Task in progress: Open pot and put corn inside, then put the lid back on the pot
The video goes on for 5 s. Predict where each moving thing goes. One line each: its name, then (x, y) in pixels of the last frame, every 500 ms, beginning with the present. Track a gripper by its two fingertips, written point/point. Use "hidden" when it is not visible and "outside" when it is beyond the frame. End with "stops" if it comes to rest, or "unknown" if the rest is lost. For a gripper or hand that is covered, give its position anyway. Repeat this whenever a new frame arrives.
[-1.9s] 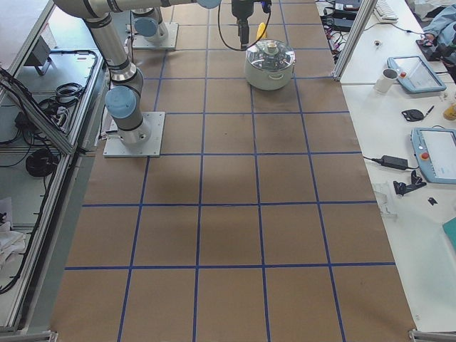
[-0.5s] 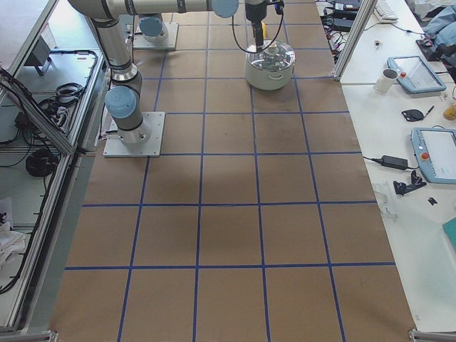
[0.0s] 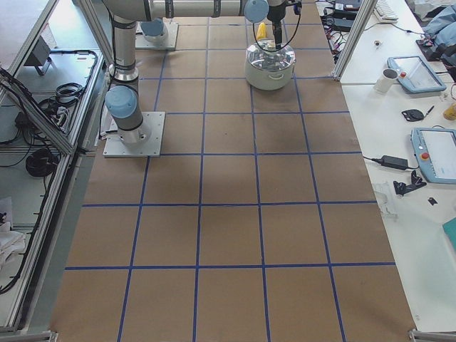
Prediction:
glass pot lid: (271, 54) (271, 54) (271, 54) (271, 54) (271, 54) (271, 53) (271, 51) (262, 47) (252, 45) (244, 49) (240, 51)
yellow corn cob: (261, 31) (261, 31) (261, 31) (261, 31) (261, 31) (261, 31) (261, 31) (265, 21) (269, 14) (273, 24) (274, 36)
robot's left gripper: (261, 5)/(249, 8) (266, 13)/(252, 15) (269, 21)/(255, 21) (270, 26)/(256, 26) (269, 31)/(255, 30) (267, 33)/(254, 32) (264, 33)/(256, 33) (265, 21)/(259, 21) (270, 12)/(265, 14) (273, 23)/(267, 25) (273, 34)/(268, 37)
robot's right gripper: (276, 37)/(278, 50) (276, 36)/(276, 49) (274, 42)/(275, 54) (273, 44)/(273, 55) (272, 44)/(273, 55) (272, 47)/(273, 54) (274, 44)/(274, 50) (268, 35)/(269, 41) (254, 34)/(255, 41) (243, 38)/(245, 45) (243, 40)/(245, 47)

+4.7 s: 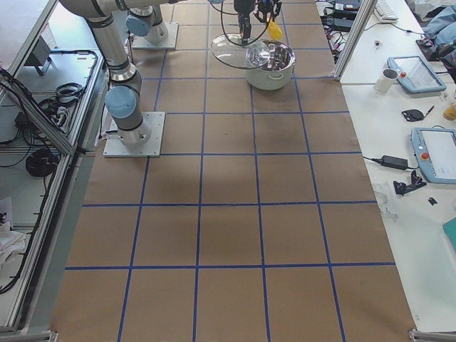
glass pot lid: (240, 51) (240, 52) (241, 52) (242, 52) (243, 51) (252, 49) (259, 48) (264, 48) (269, 48) stops
yellow corn cob: (274, 29) (274, 41) (273, 53) (272, 59) (272, 62) stops
robot's left gripper: (273, 28)/(268, 31) (274, 42)/(268, 44) (274, 53)/(269, 55) (275, 54)/(267, 58) (278, 42)/(263, 50) (274, 21)/(261, 30) outside/(263, 6) outside outside stops
robot's right gripper: (243, 39)/(245, 46) (243, 40)/(245, 47) (243, 40)/(245, 47) (243, 40)/(246, 47) (244, 40)/(246, 47) (252, 38)/(254, 45) (266, 34)/(268, 41) (271, 35)/(273, 42) (272, 39)/(274, 46) (270, 43)/(272, 49) (270, 44)/(272, 50)

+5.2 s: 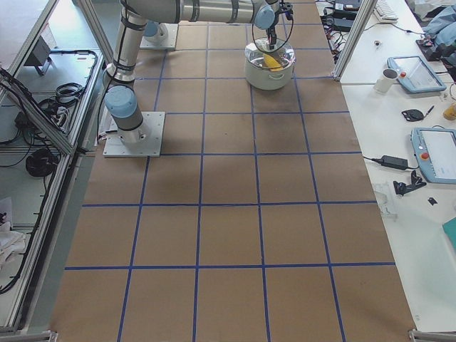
robot's right gripper: (270, 45)/(272, 51) (271, 46)/(273, 52) (272, 45)/(274, 51) (272, 46)/(274, 52) (272, 47)/(274, 53) (271, 47)/(274, 54) (272, 40)/(277, 51) (264, 38)/(267, 50) (246, 38)/(248, 52) (238, 38)/(239, 52) (238, 38)/(239, 52)

